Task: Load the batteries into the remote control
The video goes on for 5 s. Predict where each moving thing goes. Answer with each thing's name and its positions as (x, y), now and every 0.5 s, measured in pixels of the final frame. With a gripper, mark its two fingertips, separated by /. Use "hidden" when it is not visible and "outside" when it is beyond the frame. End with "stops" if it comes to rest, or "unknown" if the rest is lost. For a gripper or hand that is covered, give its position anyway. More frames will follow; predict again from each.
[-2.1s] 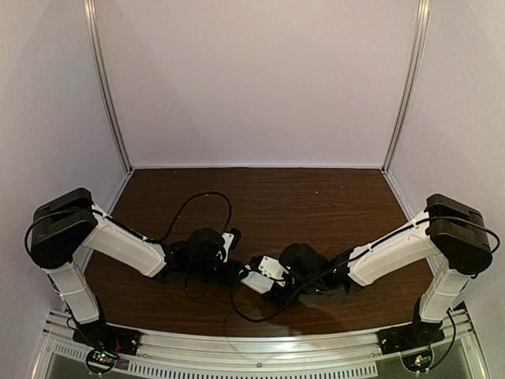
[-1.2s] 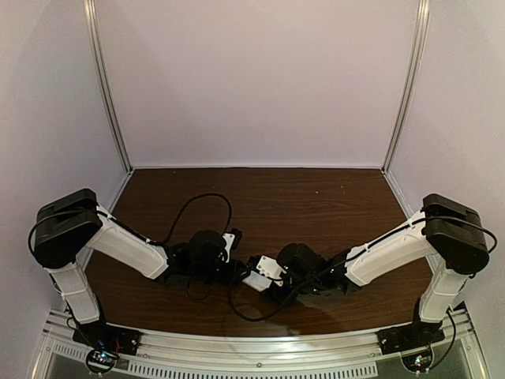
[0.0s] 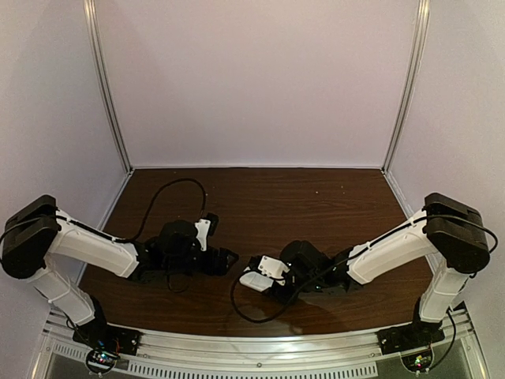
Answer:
left gripper: (239, 257)/(238, 256) (230, 281)/(230, 279) (243, 269)/(242, 267) (235, 254)/(235, 251) (227, 254)/(226, 251) (231, 263)/(230, 260) (231, 268)/(230, 267) (231, 277)/(230, 275) (240, 277)/(240, 275) (248, 277)/(248, 275) (252, 277)/(251, 275)

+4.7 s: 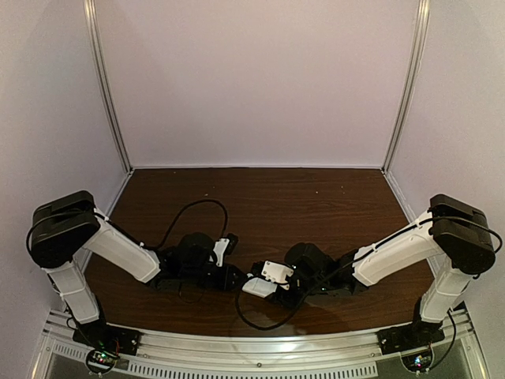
white remote control: (267, 288) (266, 288) (265, 288) (265, 288) (264, 286) (264, 272) (259, 257) (261, 270) (264, 281) (265, 285) (265, 288)
left gripper: (250, 279)/(249, 276) (253, 276)/(252, 273) (253, 276)/(252, 273) (254, 276)/(253, 273) (252, 276)/(251, 273) (231, 245)/(219, 238) (216, 246)/(202, 228) (220, 272)/(213, 244) (224, 286)/(224, 258) (231, 290)/(234, 270) (238, 291)/(241, 278)
right gripper: (264, 298)/(275, 283) (264, 298)/(274, 283) (264, 298)/(274, 283) (264, 298)/(274, 283) (262, 296)/(272, 281) (261, 282)/(272, 267) (257, 268)/(267, 251) (262, 281)/(266, 263) (266, 291)/(267, 272) (267, 295)/(267, 276) (268, 297)/(267, 278)

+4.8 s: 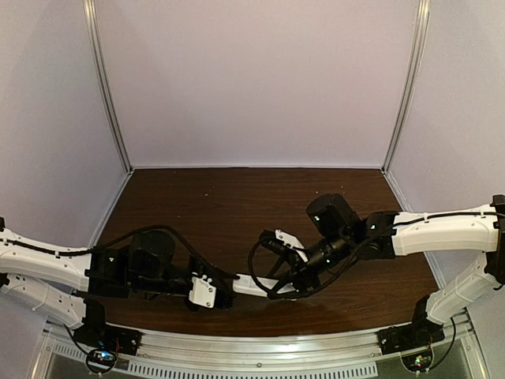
white remote control: (265, 287) (266, 289) (267, 290) (269, 292) (258, 261) (256, 266) (255, 261) (259, 258) (260, 257) (256, 255) (255, 256)
left gripper: (237, 291)/(240, 277) (240, 290)/(244, 280) (244, 291)/(247, 283) (250, 293)/(251, 286) (240, 263)/(244, 266) (240, 271)/(244, 269) (240, 267)/(243, 264) (243, 265)/(246, 261) (244, 265)/(247, 261) (242, 262)/(245, 257) (238, 260)/(241, 255)
right gripper: (267, 297)/(267, 277) (268, 298)/(267, 278) (269, 289)/(270, 268) (273, 259)/(279, 234) (296, 227)/(297, 222) (303, 230)/(303, 227) (305, 232)/(305, 229) (302, 236)/(302, 234) (293, 247)/(293, 245) (290, 254)/(290, 252) (287, 252)/(287, 250)

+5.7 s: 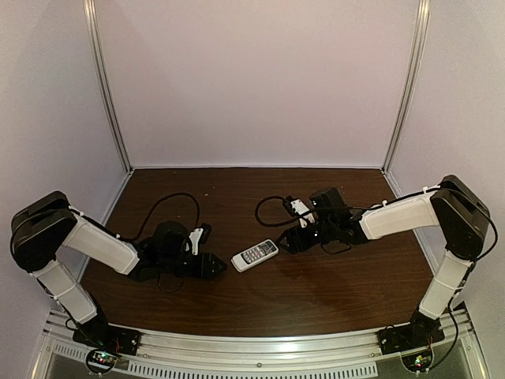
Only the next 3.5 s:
left gripper: (226, 268)/(226, 266) (233, 268)/(233, 266) (238, 266)/(238, 264) (242, 265)/(242, 262) (243, 260)/(243, 258) (227, 236)/(227, 233) (199, 213)/(199, 211) (193, 235)/(193, 233)
right gripper: (276, 243)/(276, 241) (272, 245)/(272, 243) (270, 246)/(270, 244) (269, 247)/(269, 245) (270, 242)/(270, 240) (285, 220)/(285, 218) (316, 215)/(316, 212) (329, 242)/(329, 239)

